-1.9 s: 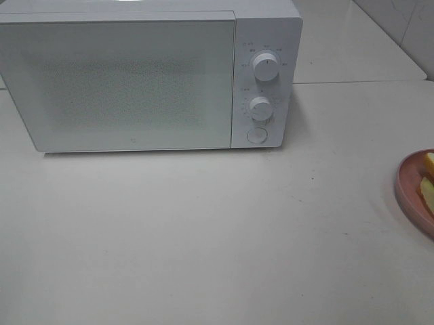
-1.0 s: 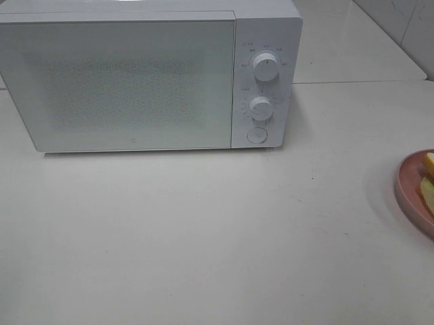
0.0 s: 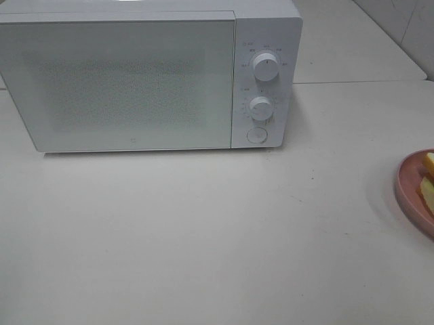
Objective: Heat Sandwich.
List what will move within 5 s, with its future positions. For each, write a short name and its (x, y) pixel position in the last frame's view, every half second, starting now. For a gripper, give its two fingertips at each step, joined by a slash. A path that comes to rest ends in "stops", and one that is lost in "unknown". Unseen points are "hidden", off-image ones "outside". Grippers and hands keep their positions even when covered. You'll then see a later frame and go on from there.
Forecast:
black robot gripper: outside outside outside outside outside outside (402, 62)/(404, 54) (319, 87)/(321, 80) (285, 112)/(288, 105) (264, 129)/(268, 124) (267, 140)/(272, 137)

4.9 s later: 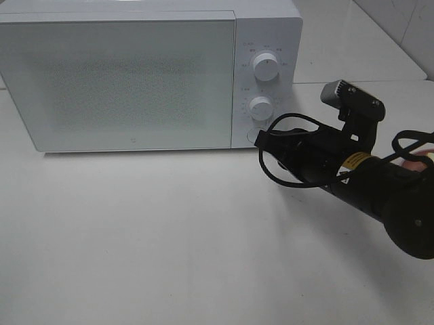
black robot gripper: (269, 141)/(273, 137) (263, 137)/(267, 134) (260, 137)/(264, 135) (256, 137)/(260, 135) stops

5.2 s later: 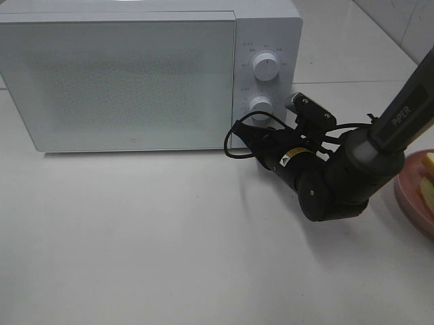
white microwave door: (122, 84) (103, 121) (62, 153) (40, 168) (31, 175) stops
black robot gripper: (254, 136)/(258, 135) (254, 136)/(258, 135) (255, 136)/(259, 135) (256, 137)/(260, 135) (265, 134)/(270, 132) (285, 141)/(290, 138) (295, 141)/(299, 134) (302, 157)/(311, 138) (305, 150)/(336, 147) (353, 113)/(402, 104) (398, 120)/(433, 115)

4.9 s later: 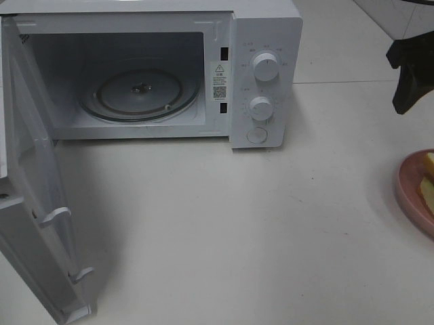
pink plate with sandwich: (433, 195) (433, 195) (433, 195) (433, 195) (433, 195) (433, 195) (433, 194) (433, 186) (433, 179) hidden hidden
black robot gripper: (399, 114)/(433, 108) (390, 144)/(429, 141) (381, 175)/(425, 174) (375, 196)/(418, 196) (382, 206)/(412, 203) (395, 205)/(410, 202) (399, 204)/(414, 200) (411, 198)/(425, 192) (423, 190)/(433, 185) (429, 188)/(433, 183) (432, 195)/(433, 189)

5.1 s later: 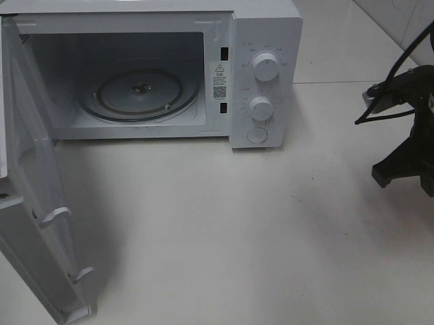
pink plate with sandwich: hidden (433, 180) (372, 172) (310, 165) (252, 162) (210, 181) (173, 150) (151, 121) (147, 103) (145, 90) (145, 81)
black robot gripper: (433, 197)/(433, 191) (433, 210)/(433, 201) (380, 209)/(380, 198) (327, 209)/(325, 196) (278, 212)/(276, 197) (247, 227)/(245, 211) (204, 191)/(203, 177) (176, 157)/(175, 145) (168, 135)/(167, 123) (165, 119)/(163, 109) (162, 109)/(161, 99)

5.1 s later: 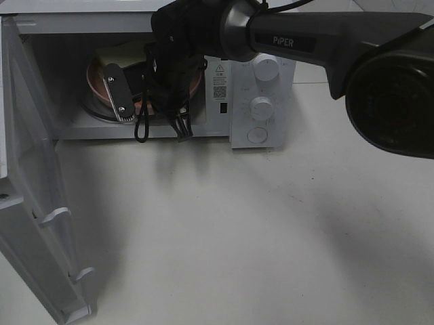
black robot gripper: (162, 107)/(161, 97) (169, 100)/(167, 90) (165, 106)/(164, 96) (164, 114)/(160, 86) (164, 117)/(159, 74) (162, 119)/(158, 74) (156, 126)/(153, 80) (154, 138)/(154, 89) (172, 145)/(182, 101) (209, 140)/(234, 111) (251, 140)/(283, 120)

